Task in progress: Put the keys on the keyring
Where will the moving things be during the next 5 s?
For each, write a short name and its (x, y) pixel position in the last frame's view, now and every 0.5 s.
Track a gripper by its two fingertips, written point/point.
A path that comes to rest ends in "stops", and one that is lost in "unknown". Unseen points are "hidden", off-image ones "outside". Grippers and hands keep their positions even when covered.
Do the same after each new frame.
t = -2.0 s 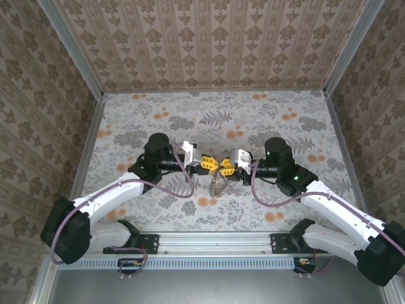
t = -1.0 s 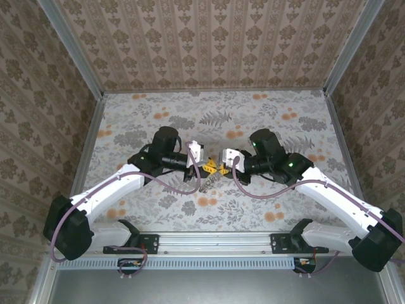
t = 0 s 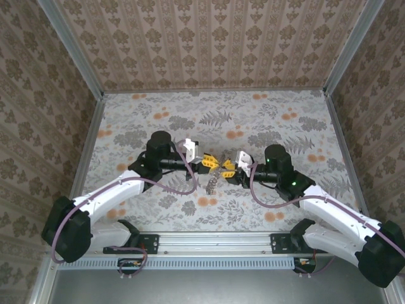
large metal keyring disc: (216, 174) (218, 177) (213, 174) (218, 180) (220, 182) (217, 177) (211, 168) (210, 169) (210, 172) (209, 175) (208, 177)
key with pink tag: (213, 191) (215, 191) (207, 189) (215, 191) (220, 192) (212, 190) (207, 181) (207, 182) (208, 185) (209, 189) (210, 191)
robot's left gripper: (218, 165)/(218, 165) (218, 165)/(218, 165) (218, 165)/(218, 165) (216, 165)/(216, 165) (215, 170)/(215, 170) (215, 168)/(215, 168) (204, 154)/(207, 164) (175, 142)/(182, 151) (184, 149)/(188, 161) (199, 153)/(199, 166) (209, 162)/(208, 169)
robot's right gripper: (221, 173)/(222, 167) (220, 174)/(222, 166) (217, 170)/(218, 166) (222, 169)/(222, 168) (222, 170)/(222, 169) (220, 167)/(220, 166) (218, 156)/(218, 155) (215, 145)/(215, 145) (212, 157)/(212, 156) (212, 166)/(212, 165) (212, 168)/(212, 167)

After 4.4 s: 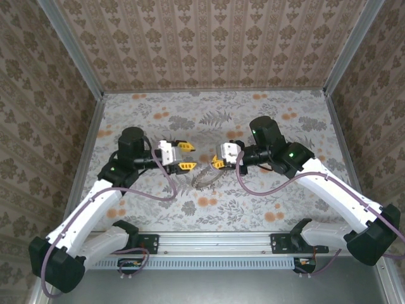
robot's left gripper: (195, 151)/(196, 164) (208, 160)/(208, 170) (209, 166)/(209, 166) (206, 165)/(206, 165) (206, 160)/(206, 160) (206, 159)/(206, 159) (209, 162)/(209, 162) stops
robot's right gripper: (213, 164)/(213, 164) (212, 168)/(212, 167) (212, 168)/(212, 167) (214, 172)/(214, 171) (213, 172)/(213, 167) (220, 173)/(220, 165) (214, 165)/(214, 161) (214, 165)/(214, 163) (215, 175)/(216, 164) (211, 174)/(212, 164) (211, 174)/(214, 162)

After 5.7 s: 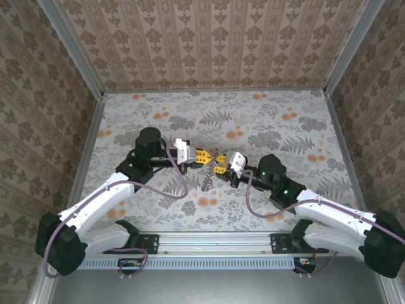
large metal keyring disc: (211, 170) (213, 170) (212, 171) (211, 174) (212, 172) (206, 157) (187, 145) (185, 137) (184, 137) (197, 135) (211, 137)
key with pink tag: (209, 186) (215, 187) (213, 186) (210, 188) (212, 186) (208, 173) (192, 163) (186, 155) (184, 157) (186, 150) (191, 146)
robot's left gripper: (211, 159)/(211, 159) (211, 158)/(211, 158) (210, 159)/(210, 159) (211, 162)/(211, 162) (210, 155)/(211, 163) (161, 126)/(179, 141) (115, 147)/(136, 140) (111, 155)/(132, 144) (105, 161)/(123, 147) (109, 162)/(128, 149) (113, 156)/(133, 145)
robot's right gripper: (212, 167)/(214, 161) (216, 162)/(216, 162) (216, 162)/(217, 162) (218, 161)/(218, 160) (224, 157)/(224, 156) (217, 139)/(217, 138) (184, 126)/(184, 126) (178, 124)/(178, 124) (172, 131)/(172, 130) (202, 118)/(202, 118) (231, 134)/(232, 134)

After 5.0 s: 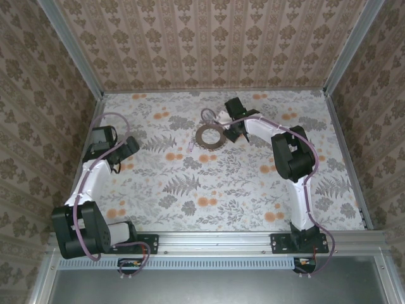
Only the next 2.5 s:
large metal keyring disc: (211, 137) (219, 140) (222, 141) stops
key with pink tag: (190, 146) (197, 141) (200, 140) stops
robot's left gripper: (113, 156)/(132, 145) (112, 147)/(135, 142) (120, 142)/(144, 144) (126, 148)/(147, 149) (123, 144)/(145, 144) (123, 144)/(145, 144)
robot's right gripper: (230, 132)/(230, 132) (251, 146)/(255, 141) (262, 139)/(285, 131) (269, 151)/(291, 149) (270, 138)/(292, 138) (270, 140)/(292, 139)

